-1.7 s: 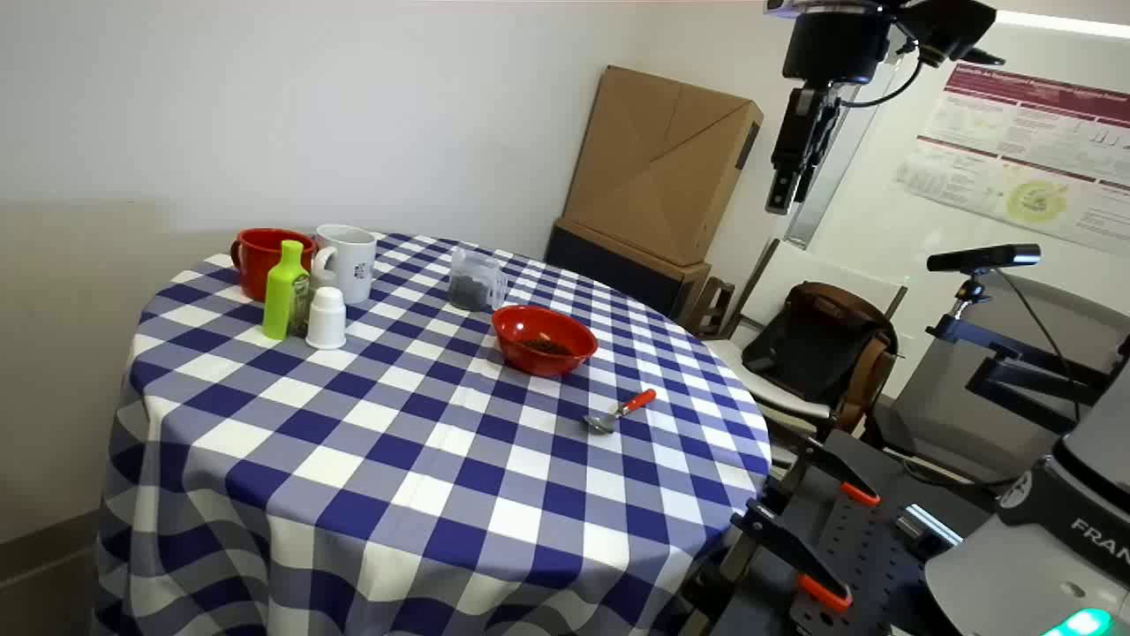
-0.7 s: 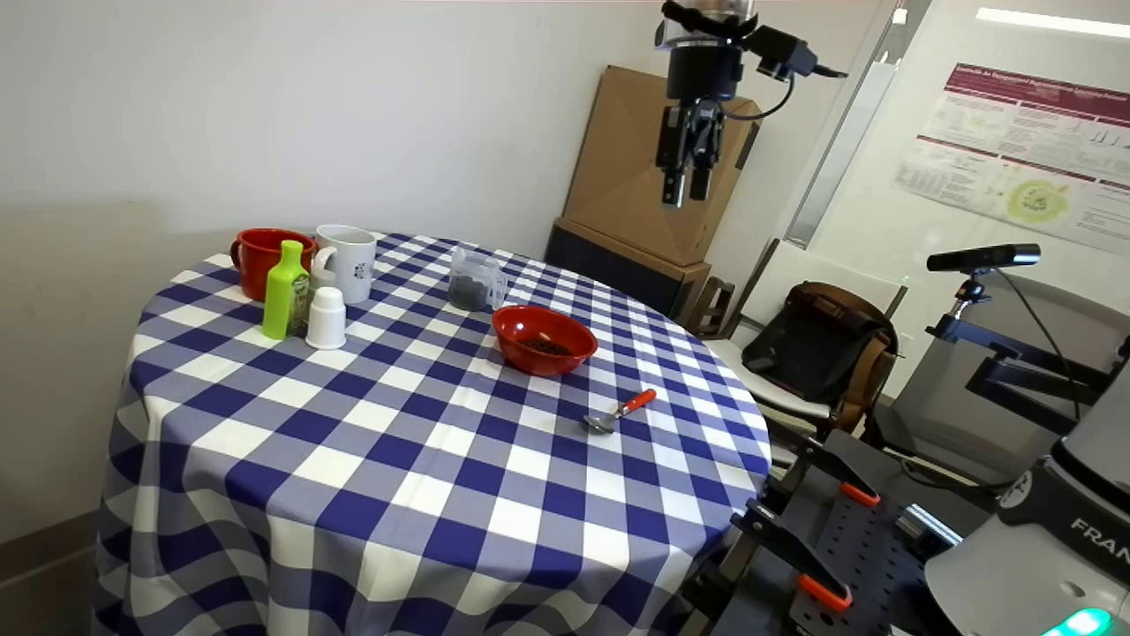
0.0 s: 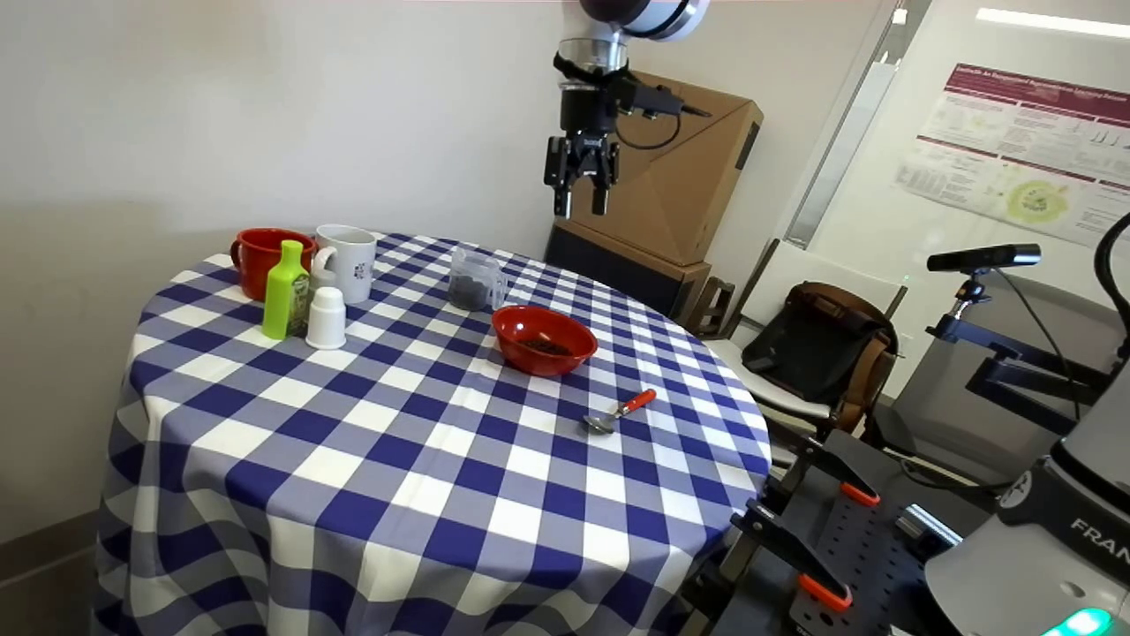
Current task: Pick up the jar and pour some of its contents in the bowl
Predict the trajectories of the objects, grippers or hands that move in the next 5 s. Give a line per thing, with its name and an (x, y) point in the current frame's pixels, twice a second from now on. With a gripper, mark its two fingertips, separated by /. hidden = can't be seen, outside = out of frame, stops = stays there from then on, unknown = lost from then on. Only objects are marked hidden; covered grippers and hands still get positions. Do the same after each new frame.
clear plastic measuring jar: (475, 281) (475, 281) (475, 281) (475, 281) (475, 281) (478, 271) (493, 235) (513, 227) (539, 256) (575, 278) (593, 281)
gripper: (599, 214)/(565, 220) (551, 236)/(515, 243) (521, 257)/(482, 263) (517, 273)/(478, 280) (511, 285)/(491, 290) (507, 286)/(495, 289) (530, 241)/(522, 245) (553, 211)/(551, 216) (572, 246)/(575, 253) (607, 245)/(616, 253) (611, 243)/(624, 251)

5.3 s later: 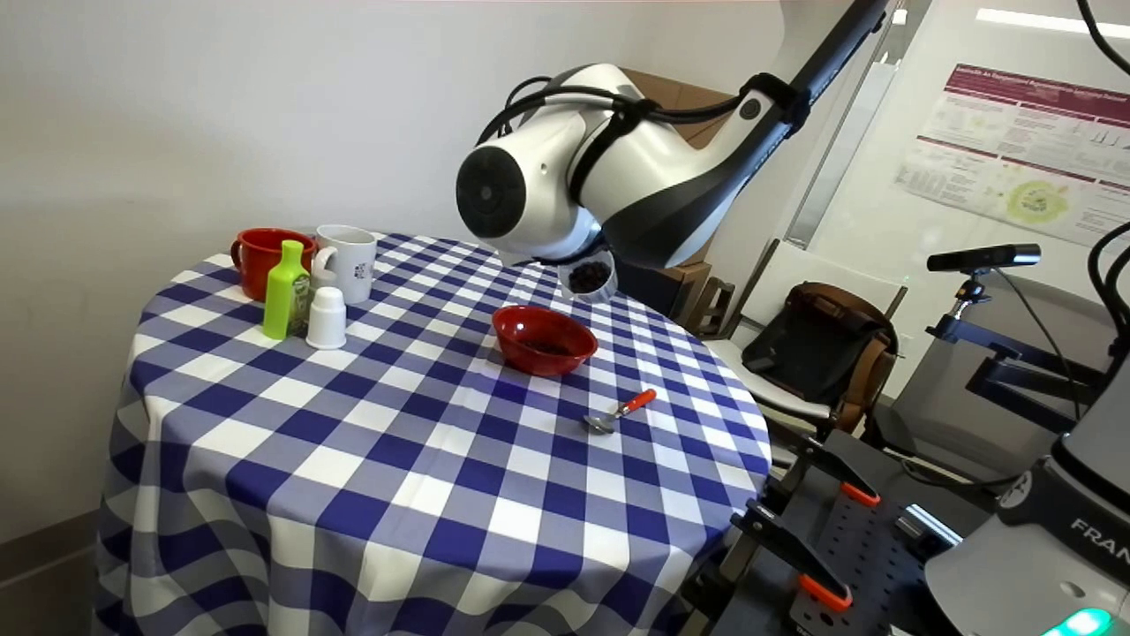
clear plastic measuring jar: (588, 272) (581, 270) hidden hidden (525, 296) (528, 298) (526, 297) hidden hidden (579, 225) (584, 234)
gripper: (601, 231)/(615, 239) (590, 227)/(605, 235) (585, 217)/(601, 223) (572, 212)/(588, 218) (568, 208)/(585, 213) (568, 205)/(585, 211) (575, 215)/(591, 221) (587, 230)/(601, 239) (591, 226)/(601, 237) (609, 189)/(616, 199) (621, 207)/(624, 214)

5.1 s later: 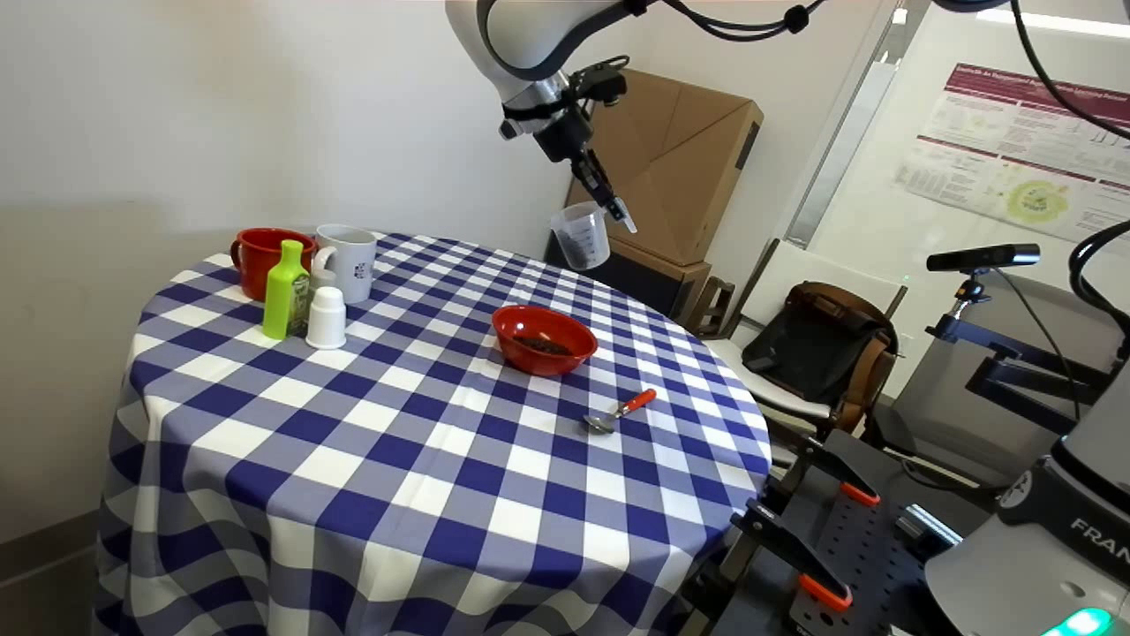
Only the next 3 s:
clear plastic measuring jar: (584, 235) (545, 247) (512, 246) (525, 270) (539, 287) stops
gripper: (620, 211)/(622, 218) (586, 238)/(584, 242) (549, 248)/(543, 252) (560, 270)/(554, 275) (573, 290)/(565, 296) (580, 281)/(561, 293) (607, 248)/(576, 254)

